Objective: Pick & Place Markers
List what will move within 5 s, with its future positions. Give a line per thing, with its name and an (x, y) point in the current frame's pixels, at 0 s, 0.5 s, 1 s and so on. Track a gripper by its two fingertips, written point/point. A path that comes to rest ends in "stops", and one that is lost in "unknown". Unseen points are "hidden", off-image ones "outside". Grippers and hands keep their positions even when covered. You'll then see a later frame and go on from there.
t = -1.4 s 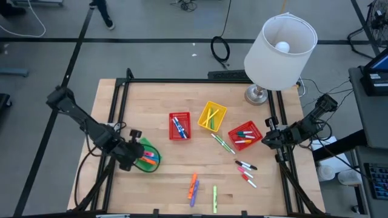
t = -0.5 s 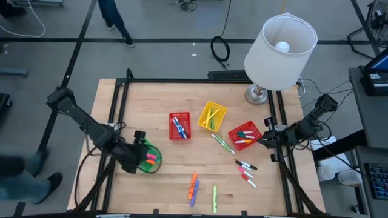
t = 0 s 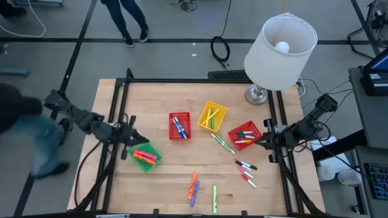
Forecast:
robot's right gripper: (255, 144)/(255, 144) (254, 145)/(254, 145) (250, 141)/(250, 141) (238, 144)/(238, 144) (214, 152)/(214, 152) (211, 147)/(211, 146) (210, 145)/(212, 139) (214, 139)/(217, 134) (214, 144)/(216, 138) (210, 150)/(211, 146) (205, 154)/(206, 150)

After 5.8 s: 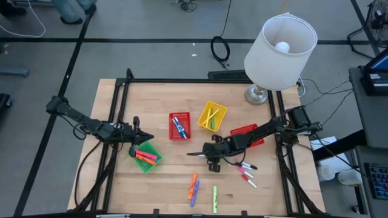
dark green and white marker: (210, 157) (205, 152) (201, 147) (190, 144) (177, 130) (176, 127) (179, 127) stops
robot's right gripper: (207, 158)/(207, 156) (204, 158)/(204, 157) (196, 146)/(196, 145) (188, 142)/(188, 142) (173, 127)/(173, 126) (174, 121)/(175, 121) (174, 123)/(176, 120) (188, 125)/(188, 121) (234, 151)/(234, 151) (248, 175)/(248, 175) (254, 172)/(255, 169)

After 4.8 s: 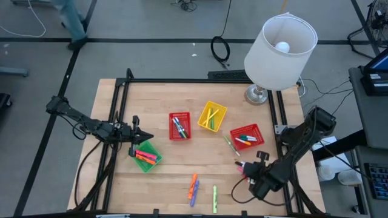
red-capped white marker: (249, 181) (249, 181) (249, 181) (249, 181) hidden hidden (249, 184) (243, 142) stops
black-capped white marker: (249, 165) (250, 160) stops
robot's right gripper: (252, 171)/(252, 169) (254, 169)/(255, 164) (250, 174)/(250, 170) (254, 190)/(255, 186) (251, 187)/(252, 183) (253, 183)/(254, 181) (249, 187)/(249, 187) (247, 142)/(247, 142) (248, 138)/(248, 137) (248, 140)/(247, 136) (237, 142)/(236, 140)

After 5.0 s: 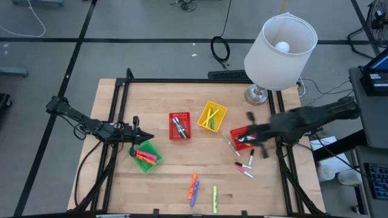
light green highlighter: (215, 199) (215, 199) (215, 199) (215, 199) (215, 199) (215, 199) (215, 199) (215, 199) (216, 193) (204, 170) (167, 147)
robot's left gripper: (154, 136)/(154, 137) (154, 136)/(154, 137) (156, 135)/(156, 136) (191, 163)/(191, 164) (210, 199)/(206, 202) (221, 196)/(212, 200) (222, 195)/(212, 199) (218, 194)/(211, 198) (214, 192)/(212, 193) (210, 166)/(208, 168) (159, 136)/(158, 138)
robot's right gripper: (237, 142)/(236, 140) (256, 138)/(256, 138) (249, 143)/(249, 143) (252, 142)/(252, 142) (252, 143)/(252, 143) stops

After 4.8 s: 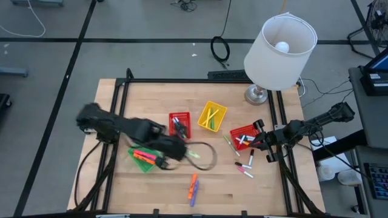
light green highlighter: (186, 151) (145, 142) (142, 145) (141, 148) (139, 153) (136, 159) (133, 165) stops
green plastic basket: (145, 156) (145, 156) (142, 157) (140, 159) stops
robot's left gripper: (186, 147)/(184, 149) (143, 139)/(143, 141) (142, 144)/(141, 146) (145, 142)/(144, 145) (132, 150)/(131, 152) (133, 152)/(130, 157) (128, 145)/(125, 154) (153, 156)/(153, 157) (152, 146)/(151, 146) (155, 142)/(155, 142) (155, 141)/(155, 142)
robot's right gripper: (250, 145)/(250, 145) (250, 145)/(250, 145) (249, 146)/(249, 146) (249, 146)/(249, 146) (248, 146)/(248, 146) (248, 146)/(248, 146) (249, 146)/(249, 146) (248, 147)/(248, 147) (245, 147)/(245, 147) (242, 145)/(242, 145) (239, 139)/(239, 139)

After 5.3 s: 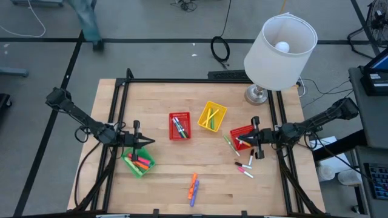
light green and white marker: (232, 145) hidden hidden (232, 145) (232, 145) (232, 145) (230, 150) (211, 151) (192, 152) (178, 140) (174, 130)
robot's right gripper: (239, 137)/(239, 137) (222, 147)/(222, 147) (212, 149)/(212, 149) (219, 144)/(220, 142) (221, 140)/(224, 135) (223, 140)/(226, 135) (221, 148)/(223, 145) (216, 152)/(216, 151) (185, 158)/(185, 157) (172, 135)/(172, 135) (170, 124)/(170, 123)

